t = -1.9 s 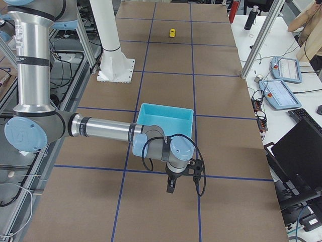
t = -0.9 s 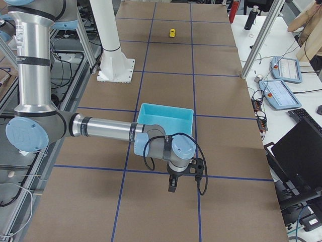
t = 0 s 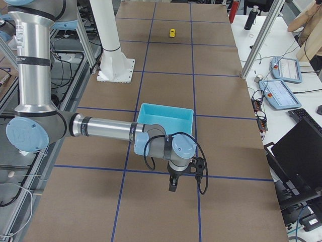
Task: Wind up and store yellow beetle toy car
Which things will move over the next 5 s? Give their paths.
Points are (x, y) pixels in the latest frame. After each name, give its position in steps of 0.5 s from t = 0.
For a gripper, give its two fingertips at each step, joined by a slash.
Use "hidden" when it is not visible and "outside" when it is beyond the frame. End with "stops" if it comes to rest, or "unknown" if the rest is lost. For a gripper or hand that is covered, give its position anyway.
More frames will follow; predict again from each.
robot's left gripper: outside outside outside/(182, 0) (182, 8)/(176, 12) (180, 17)/(171, 20) (181, 25)/(172, 26) (179, 29)/(170, 29) (178, 31)/(169, 30) (178, 32)/(169, 32) stops
robot's right gripper: (174, 168)/(171, 187) (175, 167)/(172, 186) (175, 166)/(173, 184) (175, 166)/(172, 184) (175, 166)/(173, 184) (175, 165)/(173, 184) (175, 166)/(172, 185) (176, 165)/(174, 184) (182, 162)/(180, 180) stops

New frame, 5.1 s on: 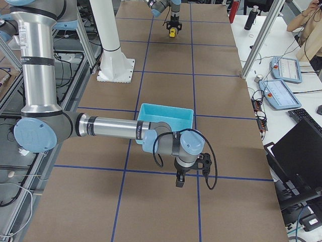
robot's left gripper: (178, 34)/(169, 33) (175, 35)/(170, 34) (173, 35)/(169, 34) (173, 34)/(168, 34) (173, 35)/(168, 34) (172, 36)/(168, 35) (171, 36)/(167, 35) (171, 34)/(167, 33) (172, 33)/(168, 32) (173, 31)/(169, 30) (174, 30)/(170, 29)

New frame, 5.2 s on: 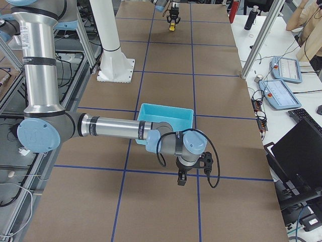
yellow beetle toy car: (172, 27) (173, 25) (171, 37) (170, 50) (168, 64) (165, 89) (165, 96) (164, 102) (164, 106) hidden hidden
robot's left gripper: (174, 28)/(170, 28) (175, 26)/(171, 26) (175, 23)/(170, 22) (177, 20)/(168, 19) (178, 19)/(170, 18) (181, 17)/(173, 17) (184, 17)/(177, 18) (184, 16)/(180, 17) (185, 9)/(184, 12) (185, 2)/(185, 6) outside/(185, 2)
robot's right gripper: (181, 163)/(179, 181) (181, 163)/(180, 181) (181, 163)/(180, 181) (181, 163)/(180, 181) (181, 163)/(180, 181) (181, 163)/(180, 181) (181, 163)/(180, 181) (182, 162)/(181, 180) (188, 156)/(189, 174) (189, 130)/(197, 144) (183, 107)/(193, 117)

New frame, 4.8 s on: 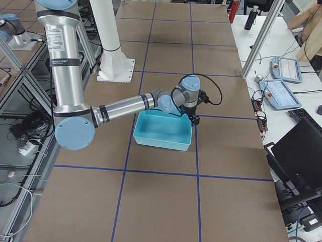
robot's right gripper: (183, 115)/(193, 125) (182, 94)/(193, 101) (177, 92)/(189, 97) (169, 94)/(182, 98) (163, 96)/(175, 99) (157, 99)/(169, 102) (156, 101)/(168, 103) (154, 106)/(167, 107) (155, 107)/(166, 108) (157, 107)/(164, 108) (160, 96)/(166, 96)

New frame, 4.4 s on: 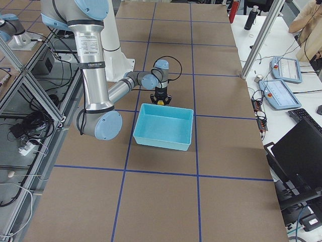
yellow beetle toy car: (160, 105) (162, 105) (163, 104) (165, 110) (168, 127) (170, 136) stops
robot's right gripper: (157, 108)/(164, 108) (159, 99)/(165, 100) (162, 88)/(169, 89) (161, 113)/(168, 114) (162, 131)/(170, 133) (161, 128)/(175, 131) (161, 136)/(175, 146) (152, 160)/(156, 179) (159, 172)/(152, 191) (161, 172)/(154, 191) (176, 160)/(170, 177)

